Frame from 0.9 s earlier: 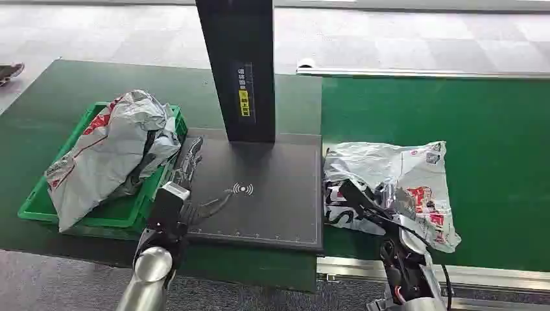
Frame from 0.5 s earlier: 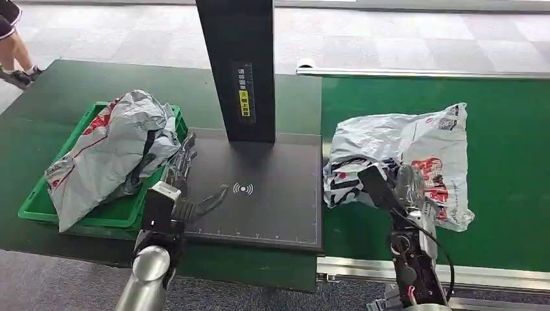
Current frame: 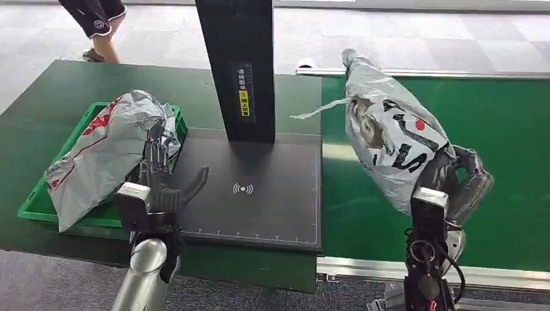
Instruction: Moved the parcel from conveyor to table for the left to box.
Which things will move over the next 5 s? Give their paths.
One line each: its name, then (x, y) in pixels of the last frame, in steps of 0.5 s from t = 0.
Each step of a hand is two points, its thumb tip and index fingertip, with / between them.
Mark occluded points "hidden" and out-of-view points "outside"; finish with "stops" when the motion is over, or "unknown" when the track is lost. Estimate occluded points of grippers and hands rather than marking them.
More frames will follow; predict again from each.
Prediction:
white plastic parcel with red and black print: (394, 133) (309, 142) (286, 168) (260, 195) stops
left robot hand: (206, 168)/(160, 123) (194, 155)/(140, 110) (192, 151)/(136, 107) (192, 150)/(137, 107) (193, 150)/(137, 107) (194, 149)/(138, 107) (197, 152)/(143, 109) (218, 166)/(173, 120) (271, 177)/(252, 122) (265, 183)/(260, 146) (259, 190)/(267, 170)
right robot hand: (443, 154)/(455, 148) (331, 161)/(336, 150) (271, 187)/(272, 174) (255, 206)/(256, 192) (258, 200)/(258, 185) (260, 194)/(262, 174) (271, 194)/(277, 148) (311, 188)/(339, 141) (363, 173)/(415, 134) (358, 171)/(409, 131) (352, 169)/(403, 129)

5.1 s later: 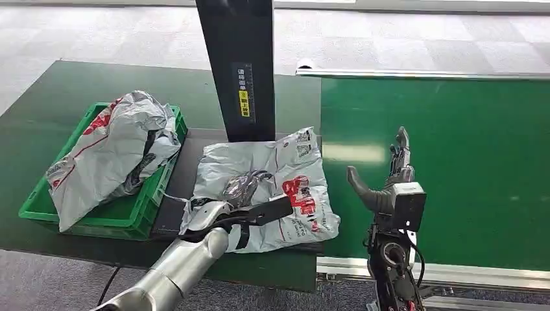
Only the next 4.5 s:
white plastic parcel with red and black print: (261, 192) (250, 177) (238, 163) (172, 138) (106, 112) (99, 118) (107, 131) (113, 141) (115, 138) (123, 131)
left robot hand: (258, 191)/(268, 174) (240, 176)/(240, 159) (223, 161)/(212, 144) (168, 131)/(154, 117) (112, 102)/(96, 89) (107, 112)/(90, 99) (115, 131)/(97, 118) (120, 146)/(103, 133) (123, 138)/(101, 123) (125, 123)/(99, 105)
right robot hand: (351, 168)/(402, 128) (351, 170)/(401, 130) (351, 172)/(400, 131) (355, 174)/(406, 134) (360, 176)/(412, 137) (358, 175)/(409, 136) (354, 173)/(403, 134) (351, 171)/(397, 132) stops

